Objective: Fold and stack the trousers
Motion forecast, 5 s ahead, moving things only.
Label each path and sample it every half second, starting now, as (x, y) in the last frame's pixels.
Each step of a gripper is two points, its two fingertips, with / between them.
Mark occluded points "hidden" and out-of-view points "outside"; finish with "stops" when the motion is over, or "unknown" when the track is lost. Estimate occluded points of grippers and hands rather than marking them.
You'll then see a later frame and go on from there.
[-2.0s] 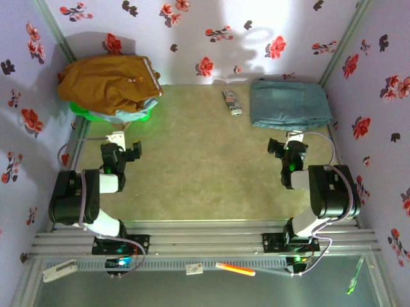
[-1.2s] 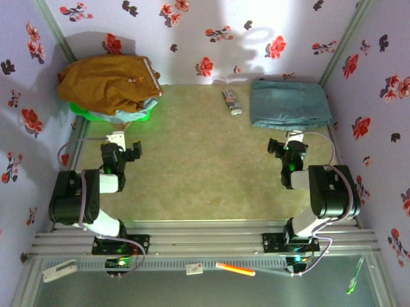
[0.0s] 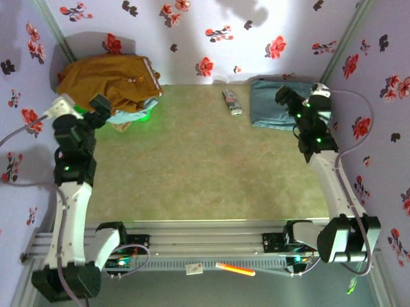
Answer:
brown trousers: (109, 84) (109, 84) (109, 84) (112, 81) (141, 86) (222, 127) (219, 161) (188, 163) (185, 164) (185, 164) (180, 157)
robot's left gripper: (77, 111)/(98, 96) (86, 106)/(102, 93) (113, 98)/(134, 93) (121, 96)/(121, 96) (156, 66)/(156, 66) (246, 100)/(246, 100) (174, 145)/(174, 145) (128, 174)/(152, 165) (160, 105)/(185, 105) (174, 143)/(188, 147) (174, 121)/(174, 121)
robot's right gripper: (284, 90)/(302, 103) (265, 114)/(274, 127) (260, 118)/(271, 131) (261, 121)/(273, 133) (261, 118)/(272, 130) (288, 116)/(298, 132) (290, 125)/(298, 142) (270, 126)/(280, 141) (258, 131)/(270, 146) (254, 135)/(265, 149) (214, 160)/(223, 167)

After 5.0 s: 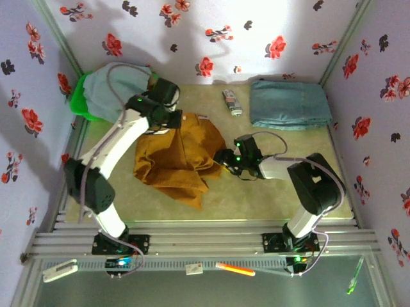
brown trousers: (180, 157) (175, 149) (180, 141) (171, 158) (167, 163) (169, 165) (179, 161) (185, 158) (185, 159) (184, 160) (190, 159)
robot's left gripper: (173, 121)/(173, 121) (153, 121)/(153, 121) (132, 143)/(132, 143) (111, 170)/(112, 169) (100, 174)/(118, 159) (135, 173)/(152, 163) (131, 176)/(146, 164) (126, 174)/(140, 161) (134, 174)/(150, 162) (132, 180)/(147, 167) (131, 171)/(144, 158)
robot's right gripper: (214, 160)/(223, 166) (215, 153)/(215, 153) (221, 105)/(222, 105) (191, 120)/(206, 120) (230, 136)/(248, 141) (237, 147)/(238, 147) (259, 113)/(260, 113) (259, 91)/(275, 92) (246, 132)/(259, 139) (242, 146)/(242, 146) (269, 120)/(269, 121)

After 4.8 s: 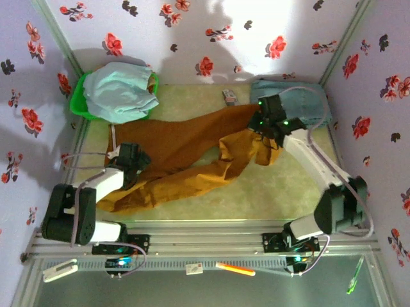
brown trousers: (186, 159) (196, 160) (200, 166) (202, 165) (204, 164) (206, 164) (208, 165) (211, 166) (203, 171) (195, 175) (192, 176)
robot's left gripper: (130, 172)/(144, 159) (131, 172)/(144, 158) (131, 171)/(144, 157) (134, 169)/(148, 155) (148, 168)/(164, 157) (144, 163)/(159, 152) (140, 164)/(155, 152) (137, 165)/(152, 153) (130, 173)/(142, 158) (109, 184)/(116, 166) (109, 158)/(119, 141)
robot's right gripper: (255, 124)/(255, 124) (296, 129)/(296, 129) (300, 152)/(301, 152) (288, 137)/(305, 147) (285, 167)/(297, 181) (284, 176)/(285, 176) (296, 166)/(300, 170) (286, 161)/(294, 170) (246, 168)/(253, 175) (227, 166)/(235, 175) (266, 116)/(279, 127)

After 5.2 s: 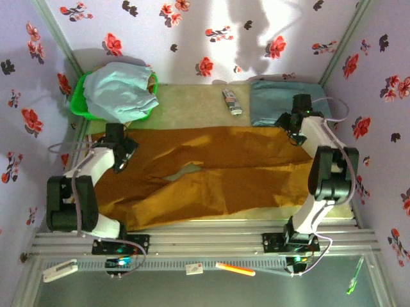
robot's left gripper: (121, 162)/(132, 147) (125, 168)/(136, 153) (125, 165)/(136, 150) (125, 167)/(137, 153) (126, 168)/(138, 153) (127, 168)/(139, 153) (128, 168)/(139, 153) (130, 166)/(141, 151) (135, 164)/(147, 150) (135, 164)/(147, 150) (132, 155)/(142, 140)
robot's right gripper: (280, 126)/(295, 138) (287, 144)/(293, 146) (282, 135)/(282, 135) (223, 156)/(223, 156) (203, 161)/(217, 161) (244, 150)/(260, 153) (247, 151)/(247, 151) (295, 113)/(295, 113) (309, 136)/(326, 142) (262, 149)/(272, 157) (264, 137)/(273, 146)

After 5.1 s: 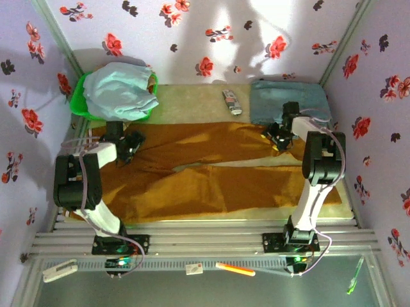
robot's left gripper: (132, 154)/(142, 139) (136, 154)/(149, 140) (137, 168)/(150, 154) (135, 166)/(148, 152) (141, 180)/(155, 166) (141, 180)/(155, 167) (142, 177)/(155, 163) (142, 176)/(156, 163) (143, 175)/(157, 162) (136, 167)/(148, 152) (129, 161)/(139, 145)
robot's right gripper: (264, 137)/(273, 146) (278, 139)/(287, 150) (296, 143)/(299, 157) (285, 140)/(290, 153) (282, 175)/(290, 189) (311, 180)/(319, 200) (300, 200)/(307, 215) (313, 187)/(314, 187) (311, 181)/(316, 194) (265, 159)/(272, 168) (261, 153)/(268, 163)

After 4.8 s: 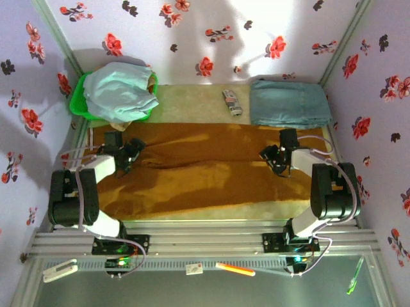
brown trousers: (201, 168) (201, 166) (201, 166) (204, 166) (206, 166) (206, 166) (206, 166) (207, 165) (208, 165) stops
robot's left gripper: (131, 162)/(141, 147) (121, 160)/(132, 142) (122, 159)/(132, 142) (120, 162)/(132, 145) (83, 208)/(84, 188) (85, 217)/(85, 203) (87, 217)/(87, 206) (85, 207)/(85, 207) (85, 194)/(85, 194) (85, 188)/(85, 188) (84, 185)/(84, 185)
robot's right gripper: (263, 157)/(270, 166) (261, 140)/(268, 150) (254, 135)/(260, 145) (260, 136)/(266, 146) (238, 137)/(246, 146) (240, 146)/(249, 156) (239, 147)/(248, 156) (252, 145)/(261, 156) (293, 159)/(303, 174) (286, 193)/(294, 207) (287, 204)/(288, 205)

